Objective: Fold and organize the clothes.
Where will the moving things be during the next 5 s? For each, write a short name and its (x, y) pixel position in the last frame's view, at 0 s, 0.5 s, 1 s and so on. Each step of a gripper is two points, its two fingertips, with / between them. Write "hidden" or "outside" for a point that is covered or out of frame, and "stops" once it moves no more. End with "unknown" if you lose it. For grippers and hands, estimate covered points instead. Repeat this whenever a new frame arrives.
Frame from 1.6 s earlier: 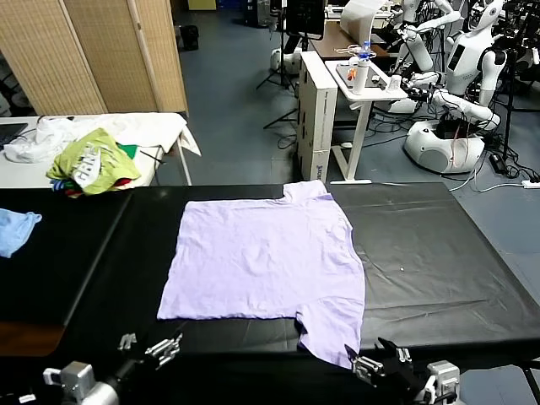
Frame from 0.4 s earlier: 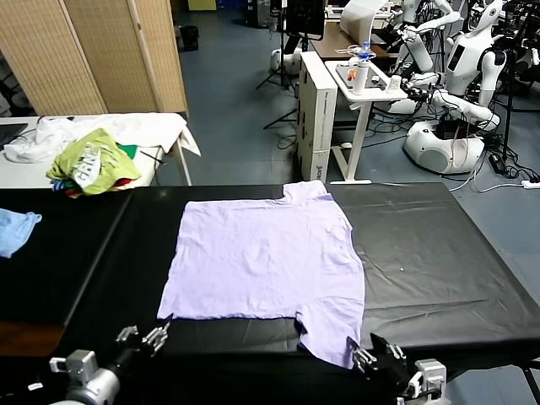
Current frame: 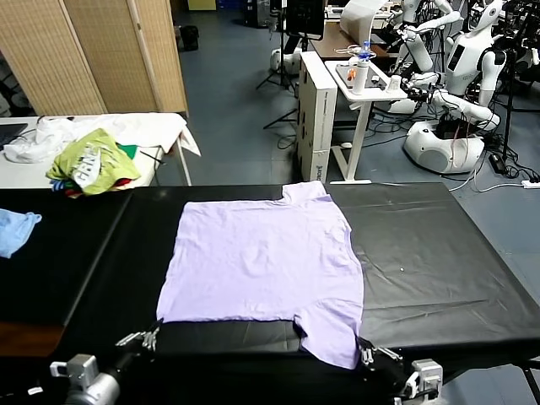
lavender T-shirt: (266, 267) (265, 279) (264, 279) (263, 264) (260, 256) stops
robot's left gripper: (165, 319)/(168, 319) (154, 335)/(157, 335) (154, 316)/(158, 316) (156, 278)/(159, 278) (155, 270)/(158, 270) (156, 271)/(159, 271) (152, 272)/(165, 275) (144, 285)/(177, 290) (148, 284)/(175, 289) (158, 286)/(164, 287) (157, 290)/(160, 291)
robot's right gripper: (363, 341)/(360, 341) (361, 342)/(358, 342) (355, 300)/(352, 300) (348, 271)/(346, 271) (339, 257)/(336, 257) (336, 255)/(333, 256) (351, 266)/(326, 269) (362, 289)/(329, 295) (359, 295)/(332, 300) (347, 294)/(340, 296) (352, 307)/(349, 308)

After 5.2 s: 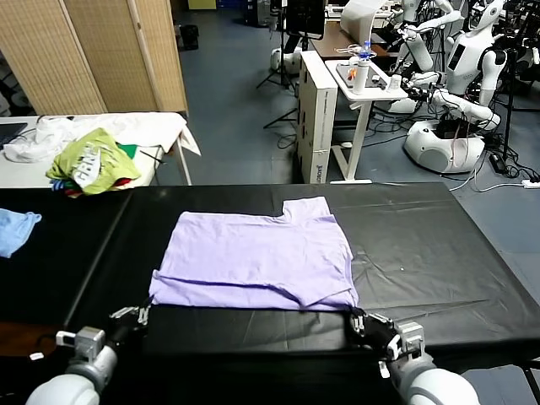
lavender T-shirt: (259, 260) (256, 280) (253, 285) stops
robot's left gripper: (154, 296)/(157, 297) (144, 325)/(148, 325) (136, 335)/(142, 336) (110, 327)/(149, 331) (121, 274)/(156, 273) (127, 243)/(157, 240) (139, 240)/(167, 237) (153, 239)/(179, 237) (160, 234)/(185, 233) (162, 239)/(178, 238) (169, 240)/(172, 240)
robot's right gripper: (355, 316)/(352, 317) (358, 331)/(355, 332) (366, 331)/(344, 339) (371, 301)/(336, 311) (360, 240)/(329, 246) (337, 215)/(309, 219) (338, 218)/(310, 222) (338, 224)/(311, 227) (340, 226)/(314, 227) (331, 228)/(318, 228) (323, 228)/(320, 228)

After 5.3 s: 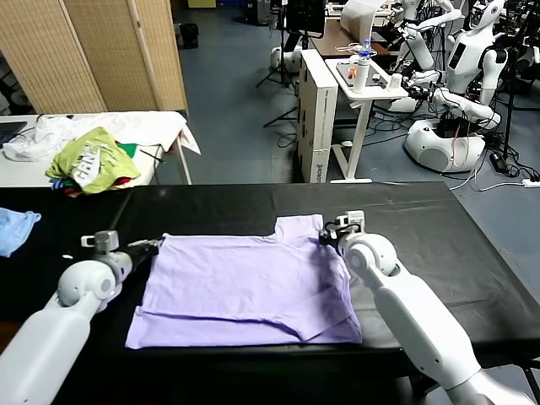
lavender T-shirt: (250, 289) (249, 294) (248, 299) (246, 307) (245, 311) (245, 313) (245, 313) (245, 313) (245, 312) (244, 305) (242, 297)
robot's left gripper: (165, 236)/(167, 236) (160, 239)/(162, 239) (161, 258)/(164, 258) (150, 278)/(153, 279) (143, 305)/(146, 305) (127, 309)/(153, 311) (122, 283)/(155, 283) (136, 281)/(167, 281) (141, 284)/(165, 284) (154, 277)/(157, 277) (152, 263)/(159, 263)
robot's right gripper: (324, 221)/(321, 222) (331, 225)/(328, 226) (342, 252)/(340, 253) (341, 289)/(338, 290) (337, 303)/(334, 304) (352, 291)/(320, 301) (356, 274)/(324, 277) (354, 271)/(324, 271) (345, 272)/(330, 271) (341, 265)/(338, 265) (348, 264)/(333, 263)

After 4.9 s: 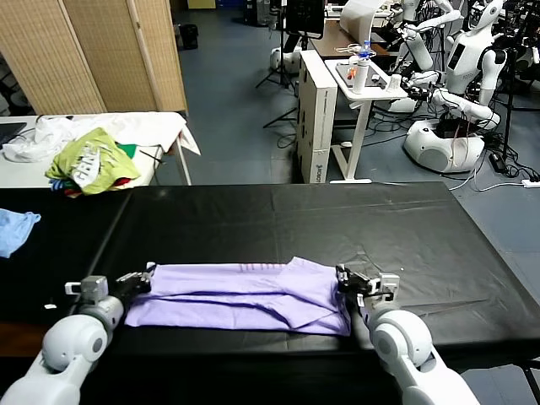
lavender T-shirt: (242, 297) (240, 297) (240, 297) (240, 297) (239, 297) (223, 297) (174, 296) (188, 295) (202, 294) stops
robot's left gripper: (156, 264)/(159, 264) (131, 272)/(162, 273) (126, 283)/(158, 280) (130, 293)/(161, 290) (146, 292)/(162, 289) (138, 283)/(143, 282) (66, 280)/(72, 281) (141, 275)/(145, 275) (200, 271)/(205, 271) (212, 277)/(217, 277) (225, 279)/(229, 279)
robot's right gripper: (343, 264)/(335, 264) (364, 263)/(333, 263) (367, 263)/(336, 263) (367, 262)/(335, 262) (365, 264)/(333, 264) (361, 267)/(329, 267) (356, 273)/(324, 273) (368, 281)/(336, 281) (368, 293)/(335, 292) (366, 295)/(333, 295) (363, 297)/(330, 297)

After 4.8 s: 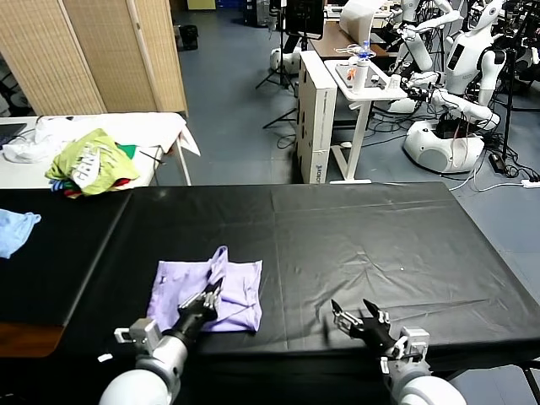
robot's left gripper: (221, 278)/(225, 278) (232, 282)/(236, 282) (234, 284)/(238, 284) (209, 276)/(242, 277) (150, 268)/(187, 268) (127, 278)/(165, 276) (127, 279)/(164, 277) (132, 272)/(168, 272) (138, 270)/(172, 271) (137, 273)/(171, 272) (151, 272)/(182, 267)
robot's right gripper: (363, 297)/(331, 296) (360, 298)/(328, 298) (356, 295)/(323, 296) (335, 286)/(304, 290) (277, 259)/(245, 269) (260, 258)/(232, 278) (276, 265)/(247, 283) (288, 264)/(258, 278) (311, 269)/(279, 281) (322, 272)/(289, 282) (323, 269)/(290, 276)

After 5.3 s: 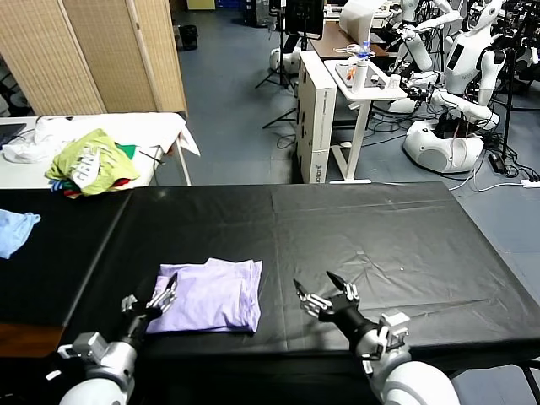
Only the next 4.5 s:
lavender T-shirt: (205, 297) (205, 297) (206, 297) (195, 296) (132, 293) (131, 291) (145, 288) (171, 298) (190, 303) (190, 303)
robot's left gripper: (150, 275)/(181, 269) (146, 287)/(176, 280) (147, 292)/(172, 286) (160, 289)/(164, 288) (107, 276)/(112, 276) (47, 256)/(53, 257) (164, 269)/(169, 269) (215, 278)/(218, 277) (219, 282)/(234, 280) (164, 271)/(202, 274)
robot's right gripper: (327, 269)/(293, 276) (329, 271)/(295, 279) (329, 271)/(295, 279) (329, 270)/(295, 278) (327, 272)/(294, 279) (324, 276)/(291, 283) (328, 285)/(295, 292) (328, 286)/(295, 291) (311, 289)/(279, 293) (272, 292)/(241, 298)

